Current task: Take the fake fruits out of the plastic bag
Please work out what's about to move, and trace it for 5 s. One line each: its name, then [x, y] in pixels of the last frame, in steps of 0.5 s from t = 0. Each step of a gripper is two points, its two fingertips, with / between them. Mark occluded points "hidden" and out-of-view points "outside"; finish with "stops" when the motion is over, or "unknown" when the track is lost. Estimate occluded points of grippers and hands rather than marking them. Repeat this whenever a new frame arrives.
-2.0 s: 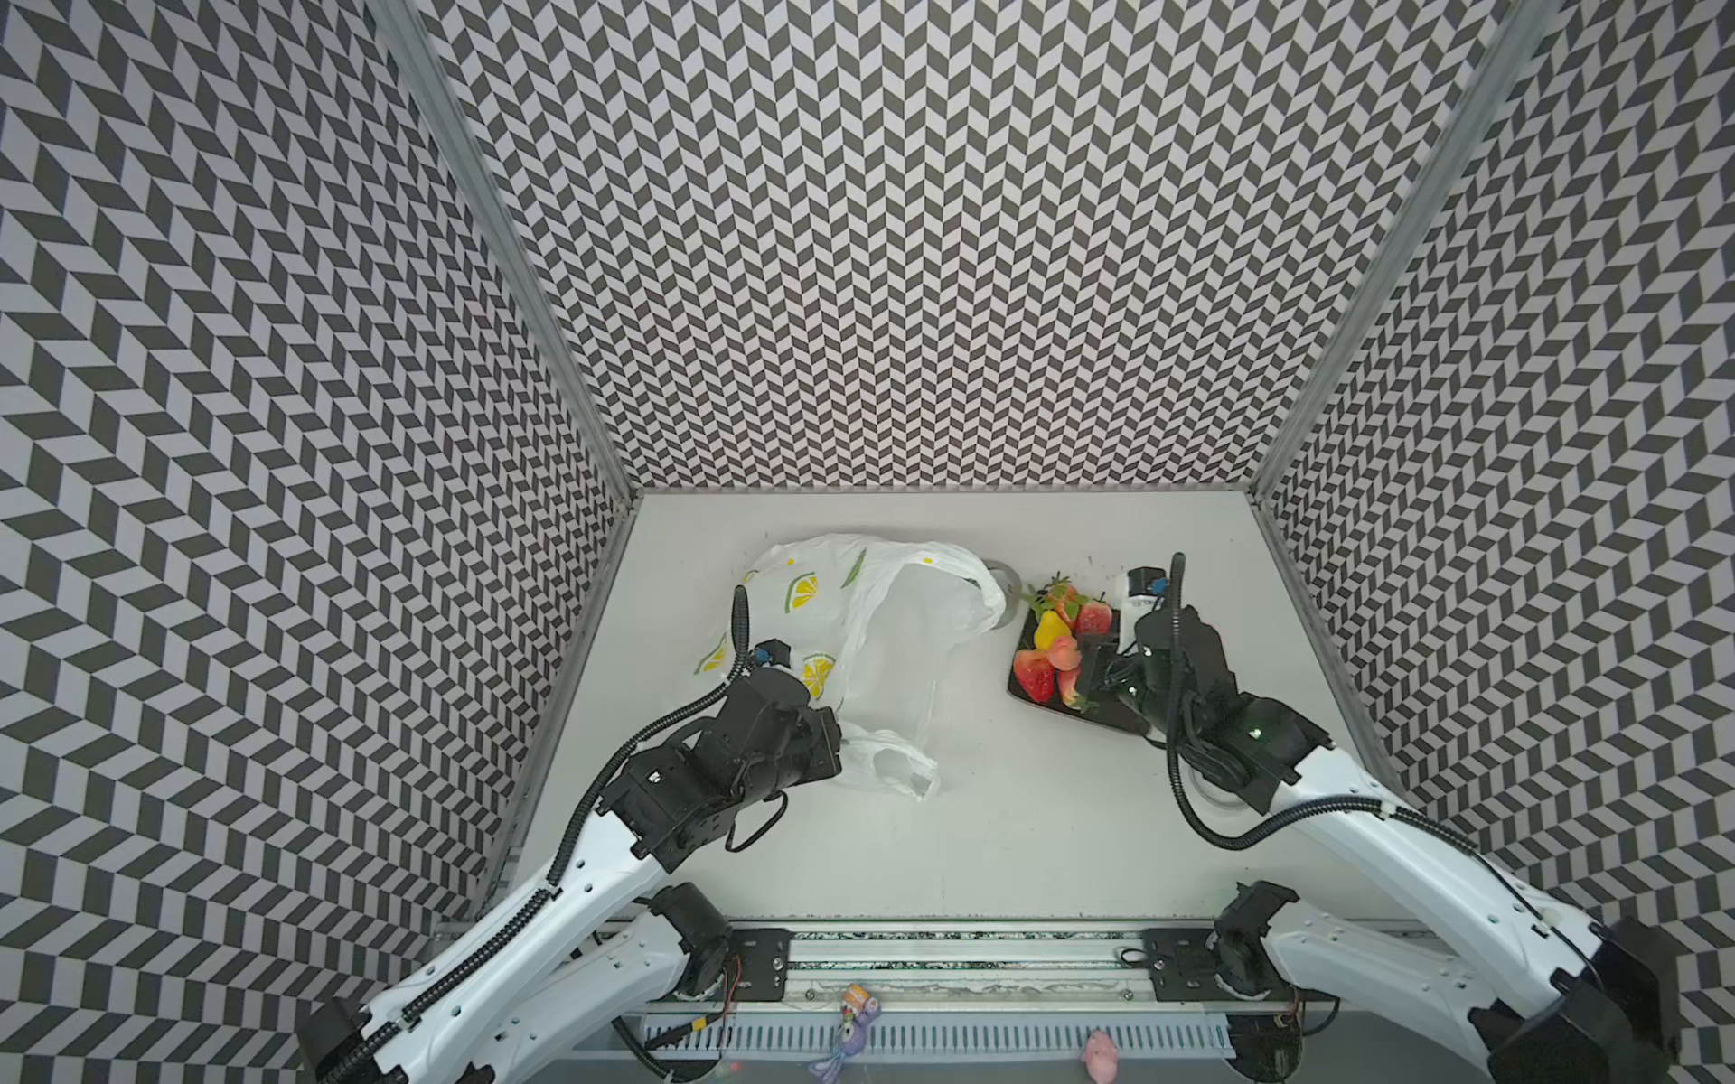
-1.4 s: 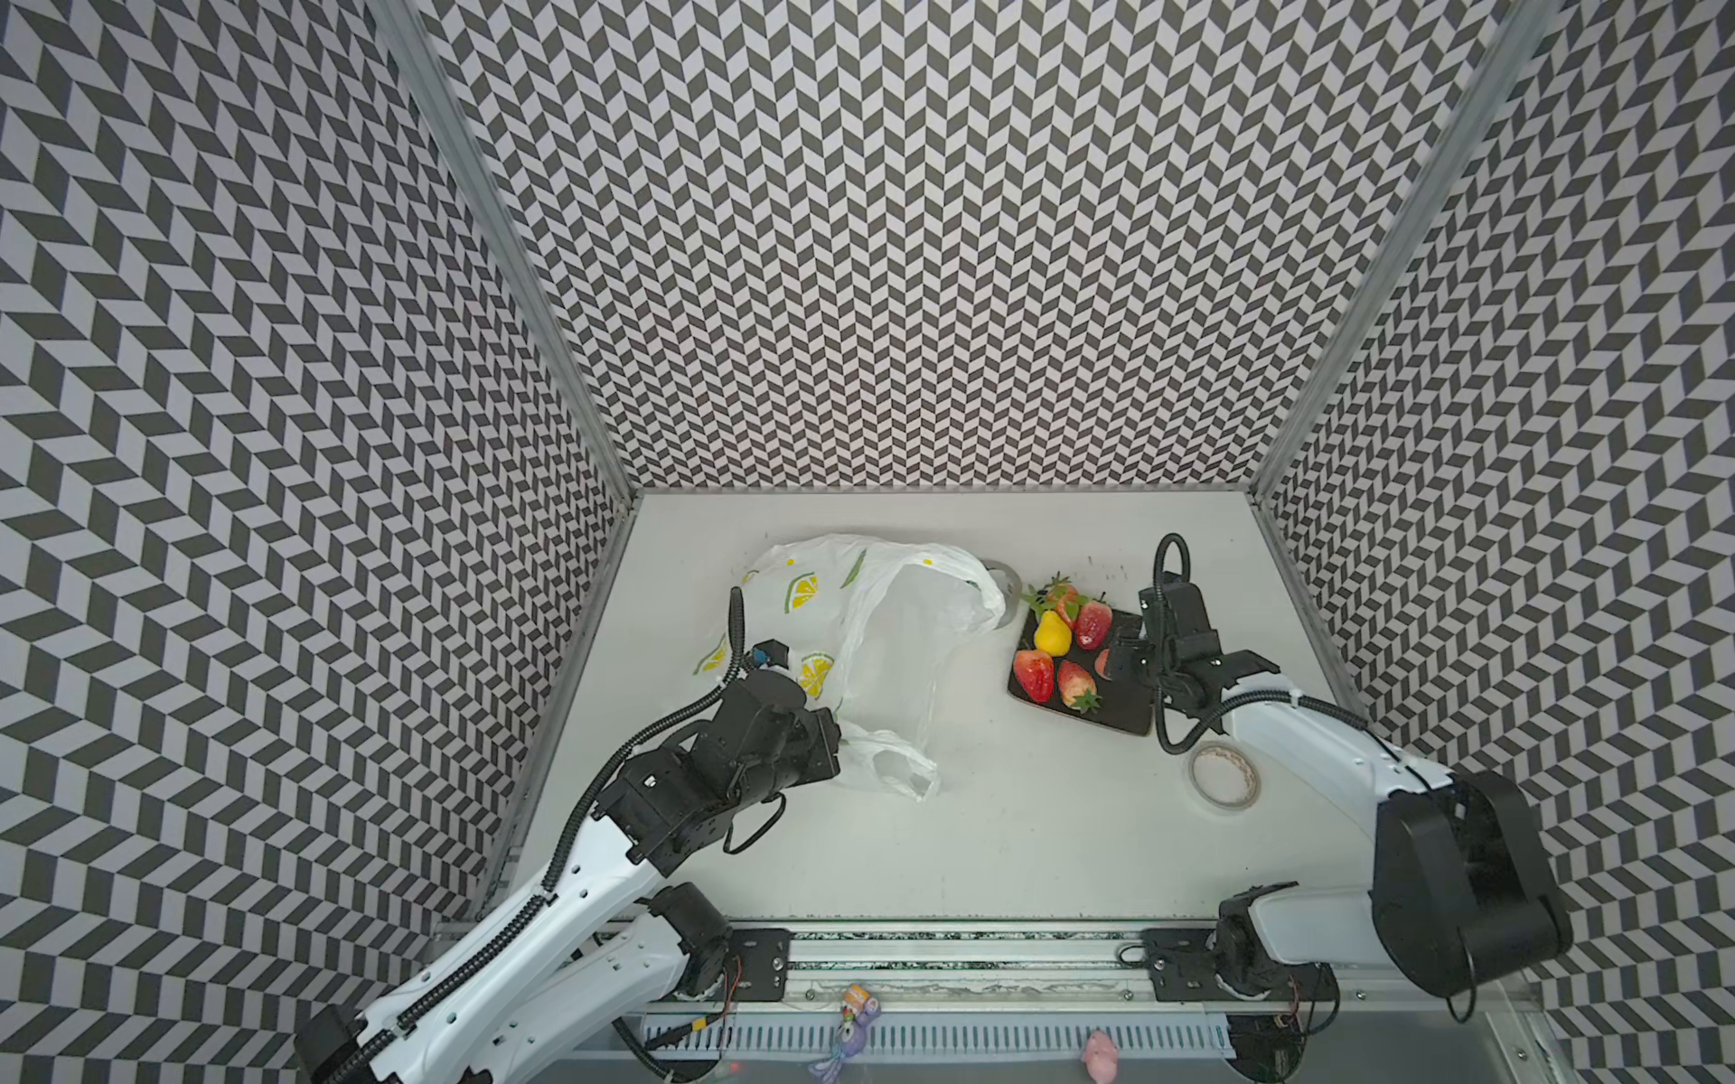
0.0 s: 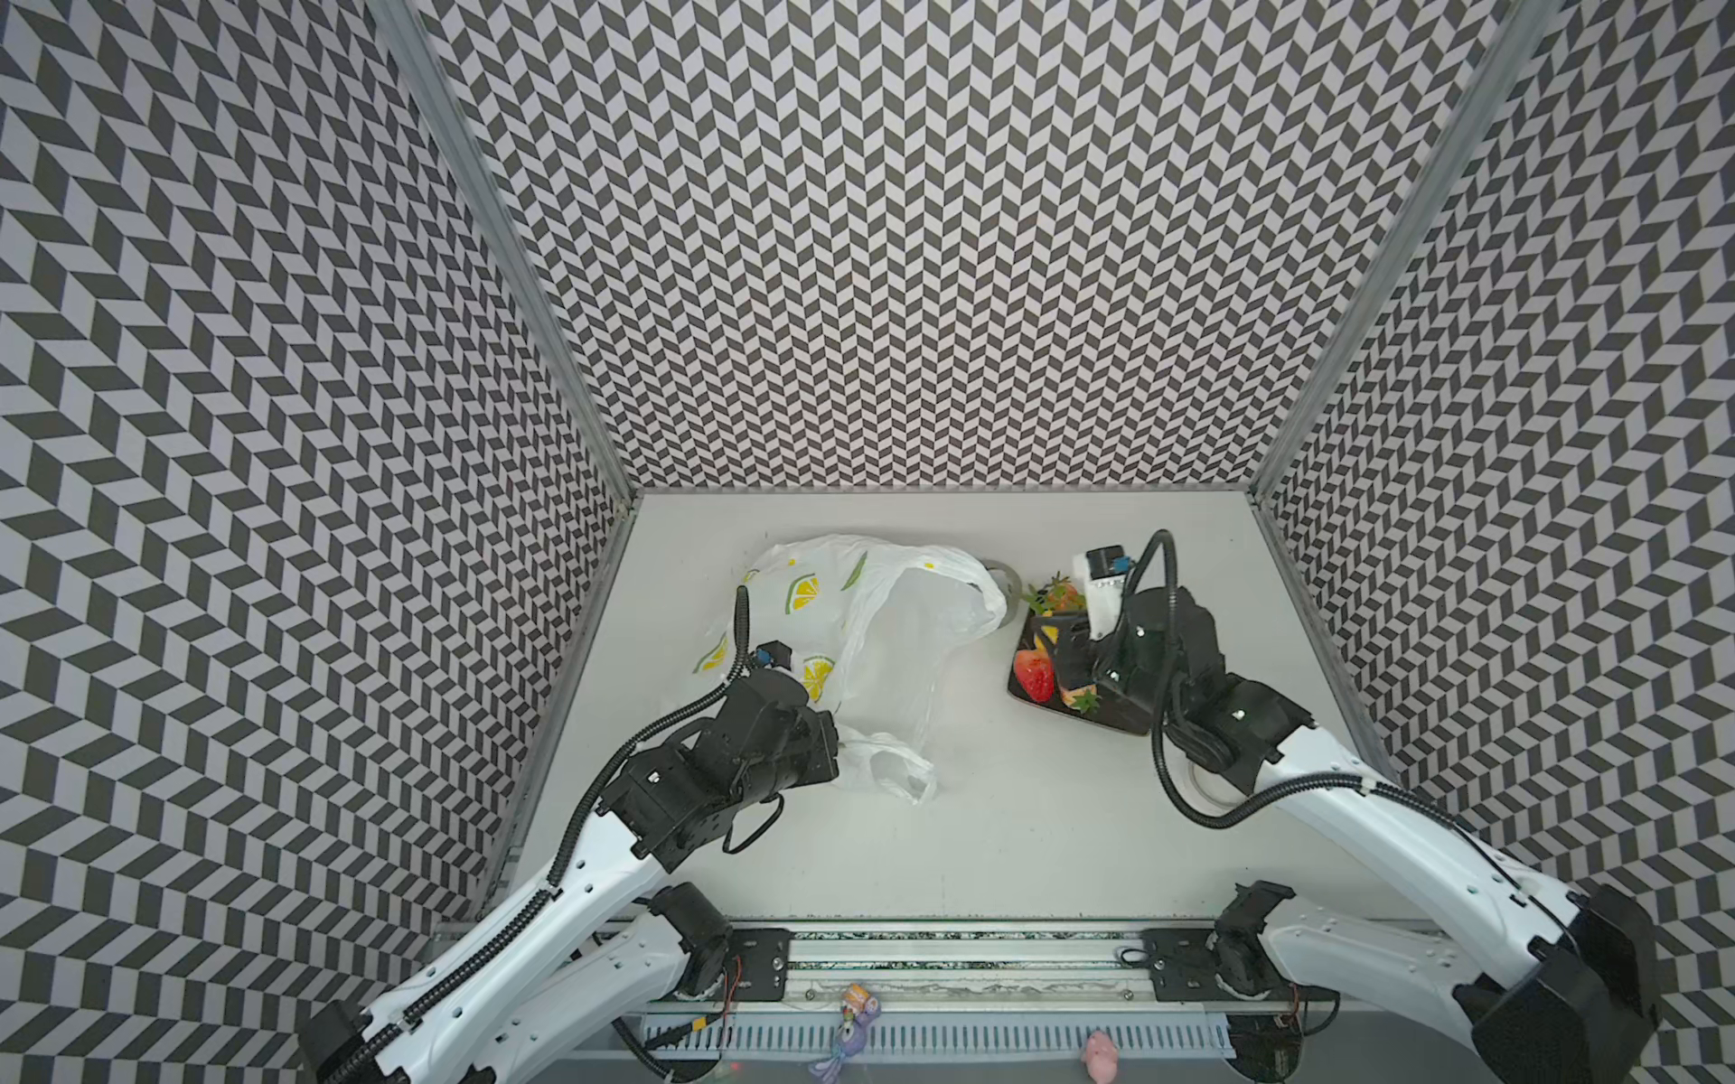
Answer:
robot's left gripper: [834, 735]/[836, 734] [831, 735]/[832, 735] [828, 736]/[829, 736] [799, 749]/[837, 739] [713, 624]/[788, 594] [710, 585]/[765, 551] [771, 594]/[772, 594] [778, 565]/[779, 564] [746, 579]/[797, 555] [790, 580]/[791, 579] [812, 533]/[813, 533]
robot's right gripper: [1033, 622]/[1049, 618] [911, 714]/[919, 706] [870, 721]/[876, 717] [822, 685]/[833, 687] [815, 663]/[837, 672] [819, 668]/[841, 677] [820, 672]/[843, 680] [839, 675]/[862, 681] [839, 676]/[861, 682] [834, 672]/[856, 677] [880, 672]/[903, 677]

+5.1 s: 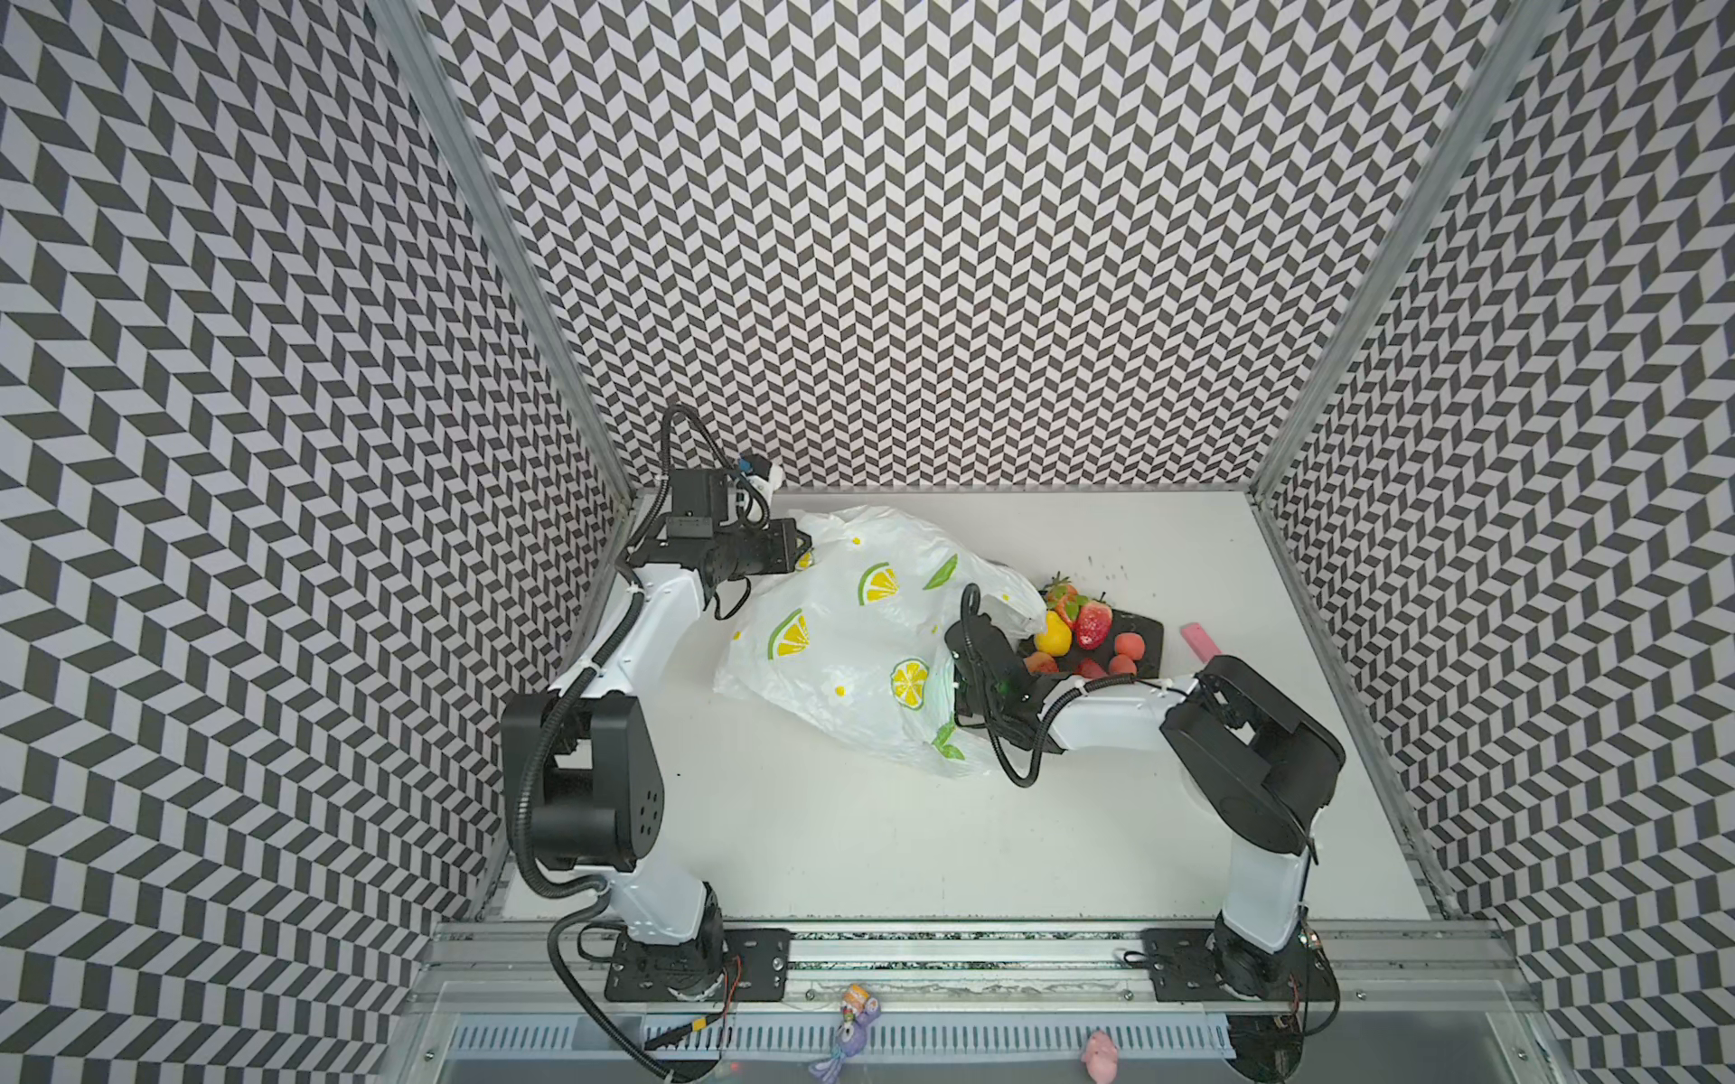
green fake pear: hidden hidden hidden hidden hidden [968, 680] [965, 683] [961, 681] [973, 709] [1036, 708] [1112, 649]
robot's left gripper: [809, 540]/[811, 539] [732, 525]/[794, 510] [759, 685]/[816, 646] [777, 708]/[800, 688] [785, 690]/[786, 689] [782, 689]/[783, 688] [781, 689]/[782, 688] [779, 690]/[780, 689] [768, 682]/[770, 681] [733, 662]/[735, 661] [769, 669]/[771, 669]
robot's right gripper: [882, 671]/[905, 676] [878, 672]/[902, 676] [846, 673]/[870, 673] [844, 692]/[870, 687] [910, 699]/[941, 678] [964, 695]/[1000, 658] [960, 691]/[993, 653] [963, 698]/[987, 669] [958, 730]/[980, 698] [1018, 730]/[1047, 710] [1094, 652]/[1129, 657]

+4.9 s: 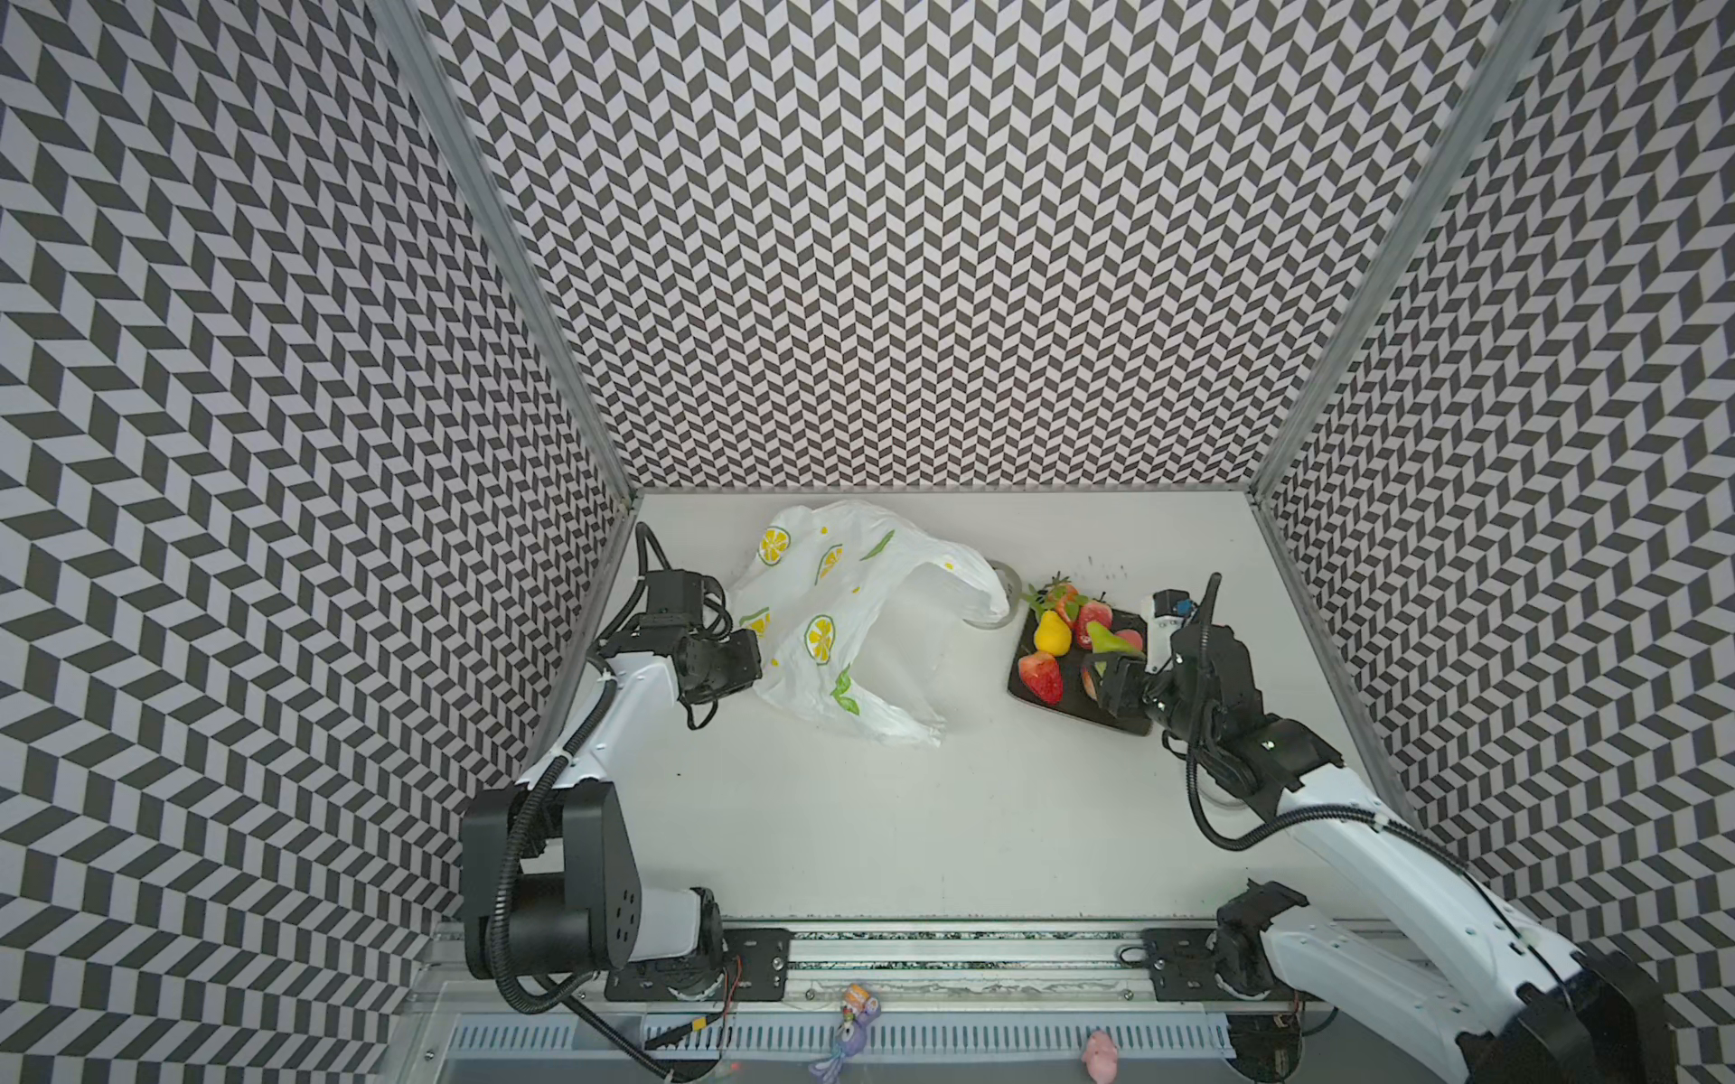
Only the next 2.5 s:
robot's left gripper: [760, 669]/[761, 669] [770, 672]/[778, 669] [721, 651]/[782, 627] [639, 652]/[699, 615] [639, 669]/[706, 643] [672, 647]/[739, 635]
robot's right gripper: [1090, 660]/[1125, 663] [1080, 650]/[1114, 656] [1086, 626]/[1140, 638] [1186, 595]/[1247, 622] [1178, 615]/[1241, 634] [1154, 616]/[1220, 622]

